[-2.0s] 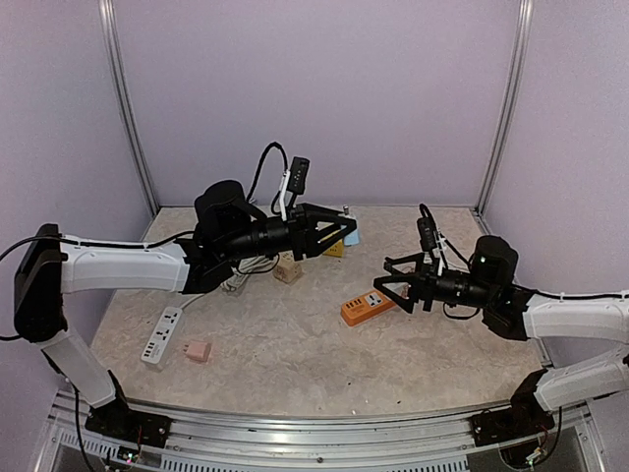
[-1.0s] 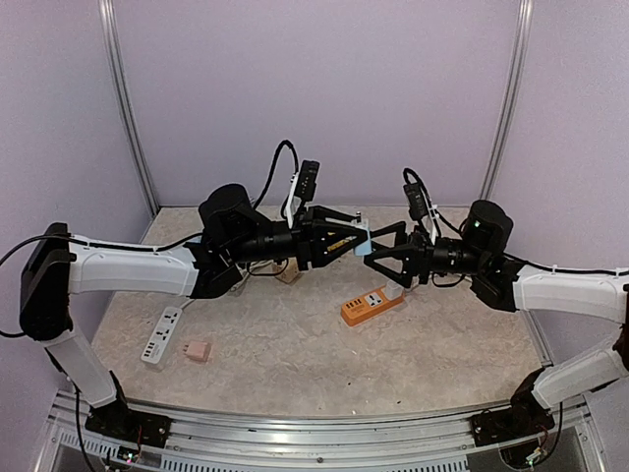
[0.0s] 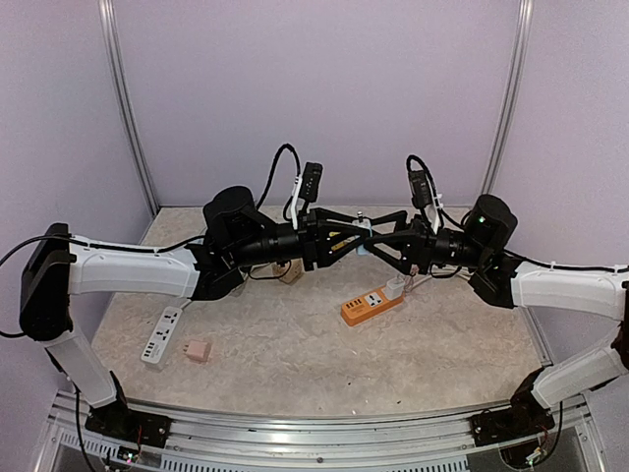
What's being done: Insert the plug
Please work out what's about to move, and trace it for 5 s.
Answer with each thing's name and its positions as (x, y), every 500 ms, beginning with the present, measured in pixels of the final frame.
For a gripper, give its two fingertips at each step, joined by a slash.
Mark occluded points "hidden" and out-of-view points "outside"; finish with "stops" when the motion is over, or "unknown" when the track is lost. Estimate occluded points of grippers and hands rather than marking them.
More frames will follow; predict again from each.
light blue plug adapter: (362, 237) (362, 237) (363, 238) (364, 237) (367, 235) (370, 233) (371, 238) (371, 254) (371, 254) (371, 258) (367, 259)
robot's left gripper: (364, 225)/(368, 233) (364, 225)/(368, 234) (365, 226)/(368, 234) (365, 225)/(368, 234) (363, 223)/(367, 232) (348, 219)/(358, 236) (329, 209)/(354, 203) (339, 242)/(363, 238) (348, 250)/(367, 246) (359, 254)/(371, 252) (364, 254)/(369, 253)
robot's right gripper: (365, 243)/(362, 227) (365, 251)/(362, 234) (366, 250)/(362, 236) (366, 252)/(361, 236) (364, 251)/(360, 240) (361, 253)/(361, 244) (371, 254)/(380, 241) (371, 268)/(380, 252) (371, 268)/(381, 252) (370, 271)/(380, 255) (370, 274)/(381, 255)

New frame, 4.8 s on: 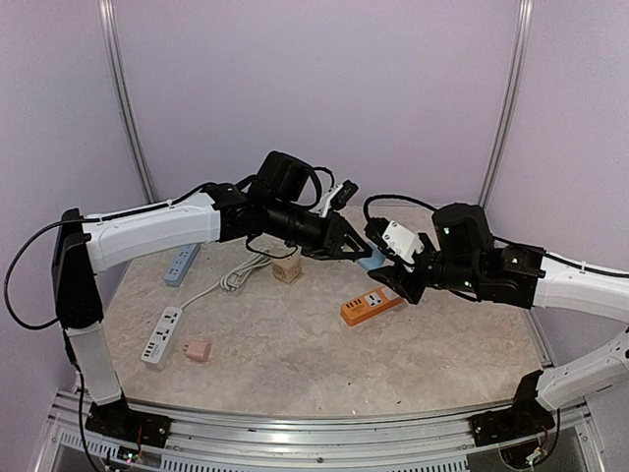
light blue plug adapter: (371, 259) (359, 261) (364, 230) (371, 225) (375, 234) (376, 236) (376, 238) (371, 239) (371, 236) hidden hidden
robot's left gripper: (363, 254)/(368, 253) (354, 259)/(359, 257) (355, 219)/(355, 216) (366, 226)/(365, 222) (369, 233)/(368, 229) (370, 237)/(369, 233) (370, 237)/(368, 233) (354, 231)/(348, 212) (294, 214)/(304, 198) (273, 226)/(294, 210) (271, 233)/(293, 218)
robot's right gripper: (370, 273)/(379, 257) (371, 276)/(397, 232) (373, 275)/(400, 226) (364, 267)/(392, 217) (366, 258)/(384, 222) (366, 253)/(380, 224) (366, 250)/(378, 226) (363, 247)/(373, 224) (361, 245)/(374, 229) (351, 283)/(365, 273) (363, 294)/(378, 288)

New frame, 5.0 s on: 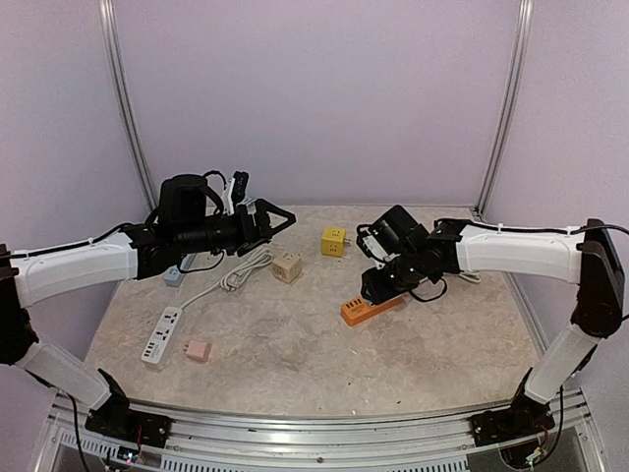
robot's left gripper: (271, 233)/(293, 218) (271, 235)/(293, 220) (271, 235)/(293, 220) (272, 234)/(294, 218) (273, 234)/(295, 219) (275, 234)/(297, 218) (277, 233)/(298, 218) (277, 233)/(297, 218) (269, 235)/(290, 219) (227, 226)/(250, 210) (208, 236)/(235, 222)

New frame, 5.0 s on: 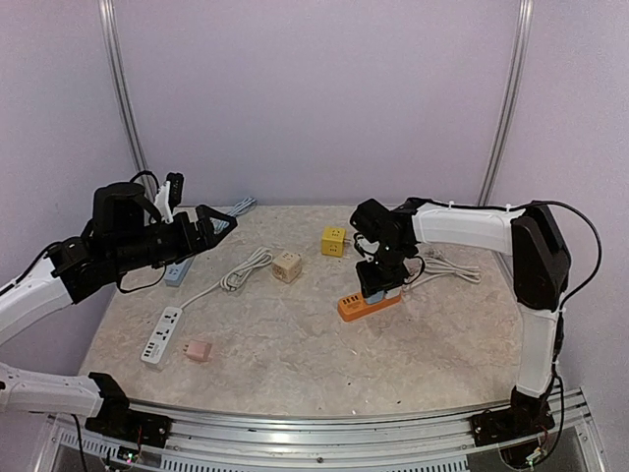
robot's left gripper: (207, 236)/(235, 222) (207, 238)/(235, 224) (207, 238)/(235, 223) (208, 239)/(235, 224) (208, 240)/(236, 225) (210, 241)/(238, 226) (211, 241)/(238, 227) (210, 241)/(238, 226) (229, 258)/(261, 250) (278, 271)/(308, 270) (311, 282)/(334, 288)
robot's right gripper: (365, 296)/(380, 292) (363, 297)/(378, 293) (363, 297)/(378, 293) (358, 296)/(379, 289) (358, 281)/(380, 274) (368, 280)/(390, 273) (365, 286)/(386, 280) (362, 278)/(384, 272) (372, 266)/(398, 259) (414, 262)/(438, 270) (428, 265)/(445, 281)

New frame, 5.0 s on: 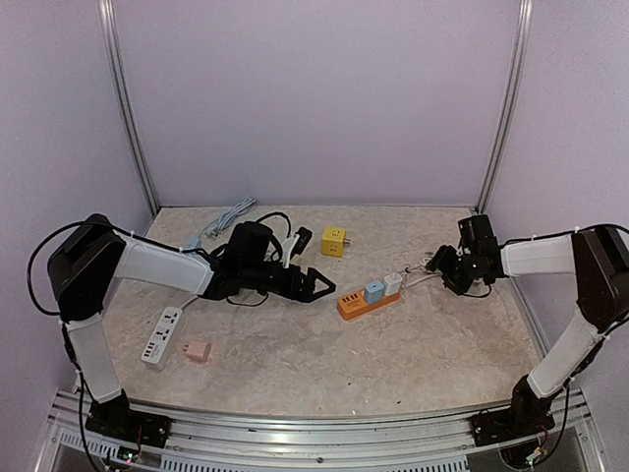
light blue plug adapter: (374, 292) (374, 292) (374, 292) (378, 289) (387, 285) (396, 281) (401, 278) stops
orange power strip: (369, 301) (369, 301) (369, 301) (373, 298) (381, 294) (389, 290) (393, 288) stops
white charger: (392, 284) (392, 284) (392, 284) (396, 280) (401, 274) (407, 268) (410, 265) (410, 265) (410, 265) hidden (410, 265)
robot's left gripper: (311, 282)/(334, 288) (325, 286)/(346, 295) (333, 286)/(353, 297) (336, 293)/(354, 303) (341, 289)/(359, 299) (341, 286)/(361, 294) (337, 289)/(359, 293) (329, 289)/(352, 293) stops
robot's right gripper: (428, 265)/(445, 281) (442, 247)/(457, 264) (440, 268)/(456, 284) (430, 242)/(445, 256) (421, 226)/(438, 236) (422, 218)/(449, 225) (417, 250)/(442, 252) (411, 249)/(436, 251) (409, 256)/(435, 257) stops

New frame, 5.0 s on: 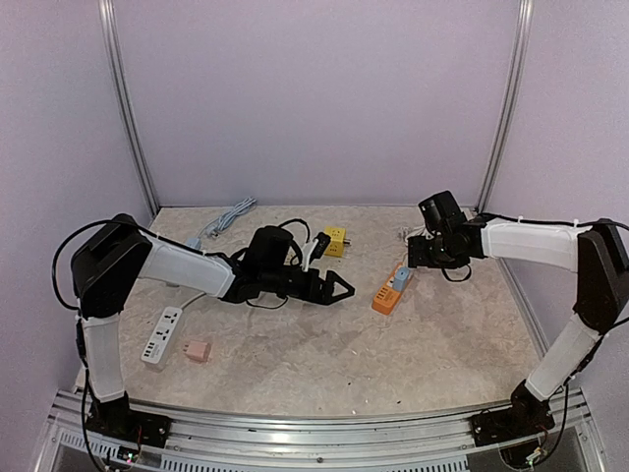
light blue plug adapter: (401, 278) (401, 278) (405, 279) (415, 282) hidden hidden hidden hidden hidden hidden hidden
orange power strip: (393, 288) (393, 288) (397, 289) (408, 292) (407, 292) (407, 292) (415, 286) (431, 269) (439, 261) (443, 261) (446, 263)
robot's left gripper: (331, 288)/(353, 292) (360, 287)/(380, 290) (380, 302)/(399, 306) (372, 313)/(391, 317) (301, 267)/(330, 269) (266, 256)/(298, 256) (264, 254)/(296, 255) (260, 251)/(291, 252) (257, 250)/(288, 251) (260, 248)/(292, 249) (260, 245)/(292, 245)
robot's right gripper: (409, 256)/(436, 258) (427, 240)/(454, 244) (437, 252)/(464, 258) (427, 275)/(454, 277) (390, 296)/(418, 295) (393, 302)/(417, 300) (405, 298)/(424, 297) (426, 276)/(444, 276) (436, 266)/(452, 264) (440, 269)/(459, 267) (438, 264)/(469, 260)

